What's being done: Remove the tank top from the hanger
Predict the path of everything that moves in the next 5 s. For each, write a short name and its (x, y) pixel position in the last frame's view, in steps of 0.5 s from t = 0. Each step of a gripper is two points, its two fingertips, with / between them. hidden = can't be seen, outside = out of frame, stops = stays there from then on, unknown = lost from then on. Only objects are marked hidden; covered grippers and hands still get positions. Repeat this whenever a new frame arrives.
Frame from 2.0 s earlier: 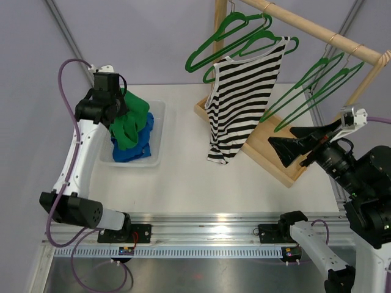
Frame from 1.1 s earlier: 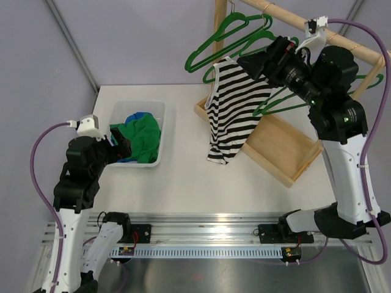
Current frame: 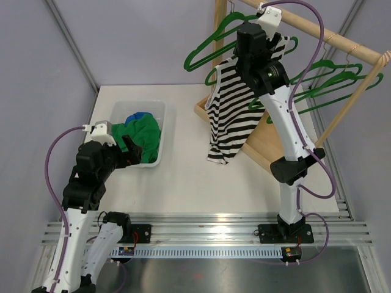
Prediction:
black and white striped tank top: (241, 99) (244, 103) (243, 106) (242, 106) (239, 104) (237, 134) (228, 159) (221, 165) (211, 171) (201, 180) (198, 182)
green plastic hanger: (255, 56) (258, 59) (258, 60) (256, 59) (257, 62) (241, 108) (222, 151) (215, 159) (210, 163) (212, 172) (213, 173)
robot's left gripper: (120, 150)/(142, 147) (122, 151)/(144, 148) (123, 151)/(144, 148) (123, 151)/(145, 149) (123, 151)/(145, 149) (123, 151)/(145, 148) (147, 141)/(166, 142) (169, 145)/(188, 149) (168, 144)/(168, 144) (144, 143)/(144, 143) (149, 146)/(149, 146)
robot's right gripper: (247, 43)/(264, 49) (255, 48)/(260, 50) (257, 52)/(259, 53) (258, 51)/(259, 51) (259, 49)/(259, 49) (253, 91)/(254, 91) (226, 148)/(227, 148) (215, 153)/(216, 152) (215, 154)/(215, 154) (223, 172)/(223, 172) (232, 172)/(233, 171)

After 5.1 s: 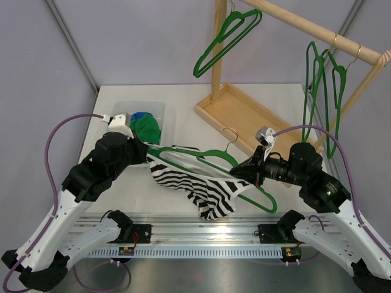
black and white striped tank top: (198, 181) (200, 183) (209, 183) (208, 183) (210, 184) (212, 182) (211, 184) (210, 187) stops
green plastic hanger: (214, 172) (219, 170) (211, 139) (207, 114) (213, 97) (213, 103) (221, 96) (232, 89) (257, 108) (262, 115) (255, 93)
robot's left gripper: (147, 146)/(147, 146) (152, 152)/(152, 152) (188, 173)/(188, 173) (197, 210)/(197, 210) (197, 204)/(197, 205) (198, 186)/(198, 186) (191, 189)/(191, 189) (175, 185)/(195, 192) (153, 174)/(175, 181) (148, 173)/(171, 182) (147, 173)/(169, 181)
robot's right gripper: (231, 170)/(232, 170) (237, 173)/(237, 172) (232, 149)/(232, 149) (232, 125)/(233, 125) (239, 111)/(239, 111) (223, 129)/(223, 129) (231, 125)/(232, 124) (252, 107)/(252, 107) (263, 112)/(264, 113) (268, 120)/(268, 120) (259, 91)/(259, 91)

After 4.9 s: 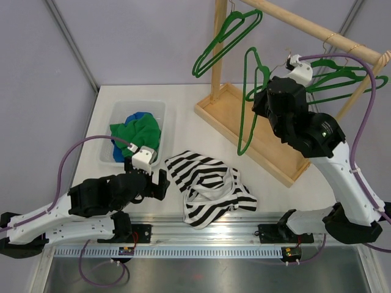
black and white striped tank top: (210, 187) (210, 187) (210, 187) (210, 187) (210, 187) (210, 187) (210, 187) (209, 188) (203, 182) (174, 158) (125, 118)
green plastic hanger: (255, 97) (260, 64) (273, 61) (274, 61) (273, 64) (275, 66) (276, 62) (275, 62) (275, 64) stops
robot's left gripper: (147, 173)/(169, 182) (146, 173)/(168, 182) (144, 172)/(166, 181) (144, 173)/(166, 181) (144, 173)/(166, 181) (151, 174)/(173, 182) (188, 179)/(209, 189) (202, 192)/(220, 203) (207, 189)/(207, 189) (163, 140)/(163, 140) (99, 102)/(100, 102)
robot's right gripper: (258, 96)/(258, 96) (262, 61)/(263, 61) (276, 53)/(276, 53) (279, 51)/(280, 51) (272, 60)/(272, 60) (252, 60)/(276, 70) (278, 89)/(302, 90) (274, 142)/(293, 133) (276, 151)/(295, 140) stops

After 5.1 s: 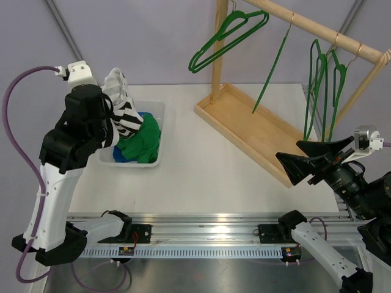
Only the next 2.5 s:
black and white striped tank top: (118, 112) (129, 122) (136, 128) stops
robot's left gripper: (98, 102)/(98, 102) (120, 105)/(120, 105) (136, 129)/(136, 129) (117, 109)/(137, 101) (92, 140)/(118, 132) (90, 168)/(116, 164)
robot's right gripper: (277, 151)/(297, 140) (268, 148)/(286, 138) (254, 148)/(271, 139) (257, 145)/(276, 139) (272, 144)/(297, 145) (289, 152)/(316, 154)

